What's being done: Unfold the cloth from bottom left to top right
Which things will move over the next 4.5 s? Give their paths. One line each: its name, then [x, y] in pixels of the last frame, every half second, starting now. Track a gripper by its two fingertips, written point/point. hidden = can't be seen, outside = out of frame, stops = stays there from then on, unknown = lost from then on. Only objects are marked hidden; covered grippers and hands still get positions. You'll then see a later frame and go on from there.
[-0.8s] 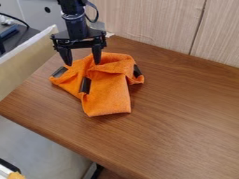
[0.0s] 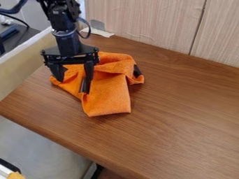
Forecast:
orange cloth: [100, 82] [100, 82] [100, 82] [101, 82] [103, 81] [105, 79] [111, 82] [117, 85] stops
black robot gripper: [60, 81]/[90, 80] [67, 88]/[96, 87] [75, 93]/[94, 93] [83, 94]/[90, 94] [94, 83]/[101, 82] [106, 71]/[112, 71] [134, 79]/[140, 79] [159, 90]/[168, 91] [153, 95]/[172, 96] [145, 86]/[173, 90]

